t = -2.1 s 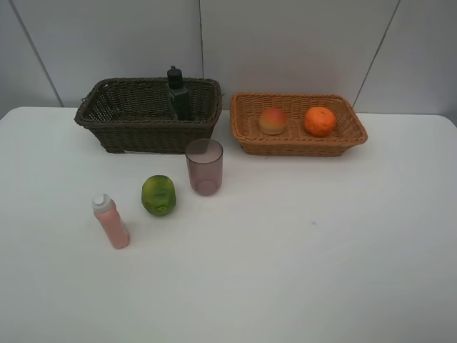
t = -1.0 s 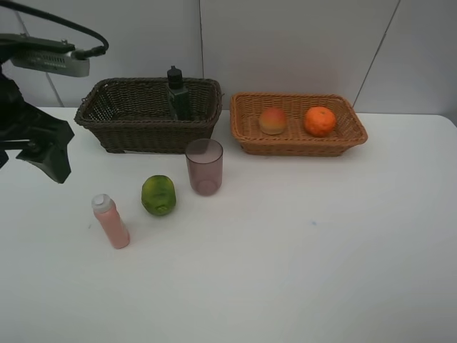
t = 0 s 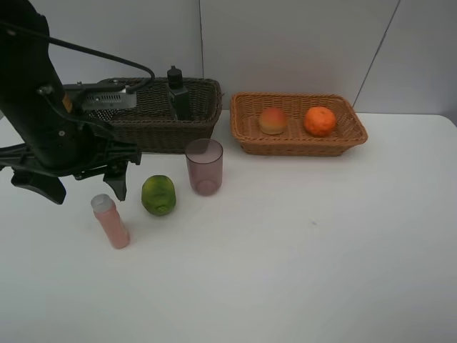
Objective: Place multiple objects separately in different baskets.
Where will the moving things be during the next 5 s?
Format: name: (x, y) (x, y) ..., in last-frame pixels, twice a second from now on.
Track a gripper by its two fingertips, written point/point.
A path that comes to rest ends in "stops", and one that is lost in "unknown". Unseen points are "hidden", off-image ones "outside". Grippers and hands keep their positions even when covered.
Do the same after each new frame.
pink bottle with white cap: (111, 222) (111, 222) (111, 222) (111, 222) (111, 222) (114, 221) (116, 221) (116, 221) (110, 206) (101, 159) (89, 94)
black robot gripper: (60, 204)/(122, 201) (70, 221)/(129, 214) (77, 231)/(134, 223) (82, 234)/(138, 224) (88, 234)/(141, 224) (98, 234)/(136, 227) (106, 233)/(129, 229) (106, 233)/(129, 229) (99, 219)/(124, 215) (88, 172)/(115, 168) (77, 106)/(102, 104)

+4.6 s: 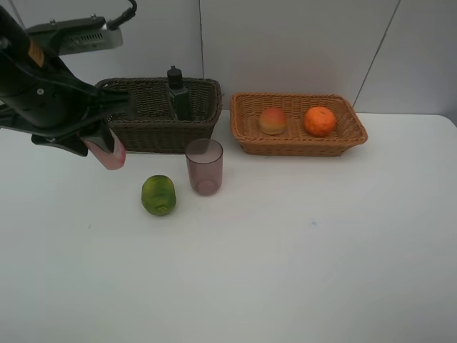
pink bottle with white cap: (99, 144) (88, 78) (119, 91) (138, 105) (143, 109) (145, 109) (145, 109) (145, 109) hidden (145, 109) (145, 109)
black robot gripper: (85, 156)/(112, 152) (76, 90)/(100, 89) (109, 100)/(126, 97) (127, 110)/(140, 107) (121, 110)/(146, 105) (96, 100)/(137, 98) (79, 88)/(130, 91) (101, 96)/(158, 106) (148, 120)/(193, 138) (188, 143)/(222, 169) (202, 157)/(231, 186)

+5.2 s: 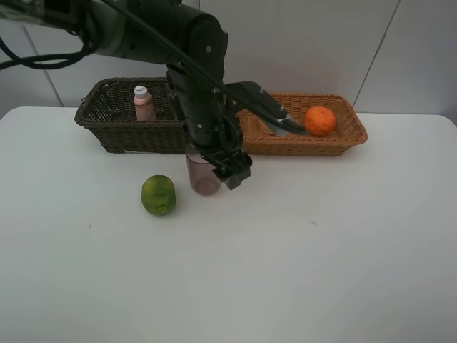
translucent purple cup: (205, 167) (205, 167) (205, 167) (200, 166) (197, 164) (196, 150) (169, 112) (107, 79) (99, 84) (100, 95) (108, 106)
black robot gripper: (204, 160)/(231, 189) (204, 168)/(228, 198) (202, 171)/(226, 199) (203, 174)/(216, 190) (204, 175)/(212, 182) (207, 159)/(215, 166) (182, 113)/(193, 117) (123, 83)/(134, 84) (112, 87)/(123, 88) (111, 96)/(121, 96) (118, 105)/(127, 105)

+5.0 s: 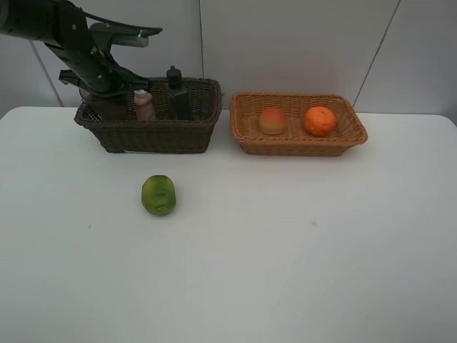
translucent purple cup: (109, 106) (118, 111) (118, 111) (118, 111) hidden hidden hidden hidden hidden hidden hidden
black robot gripper: (118, 105)/(127, 105) (105, 104)/(142, 106) (112, 98)/(153, 108) (117, 145)/(161, 154) (125, 181)/(171, 185) (136, 190)/(183, 192) (138, 197)/(183, 198) (138, 205)/(182, 207) (139, 212)/(176, 215) stops

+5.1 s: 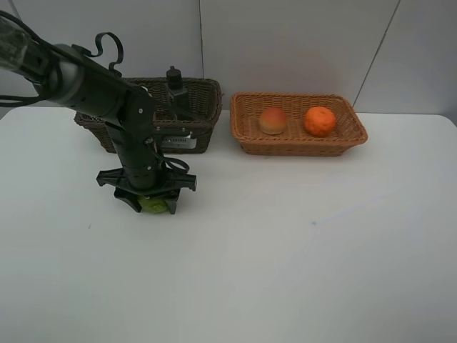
green fruit: (154, 194) (186, 159) (236, 109) (267, 100) (275, 106) (271, 120) (281, 128) (284, 129) stops
black robot gripper: (139, 212)/(173, 214) (169, 176)/(205, 181) (220, 124)/(255, 130) (253, 107)/(284, 117) (263, 109)/(292, 121) (259, 111)/(296, 124) (254, 106)/(295, 119) outside outside outside outside

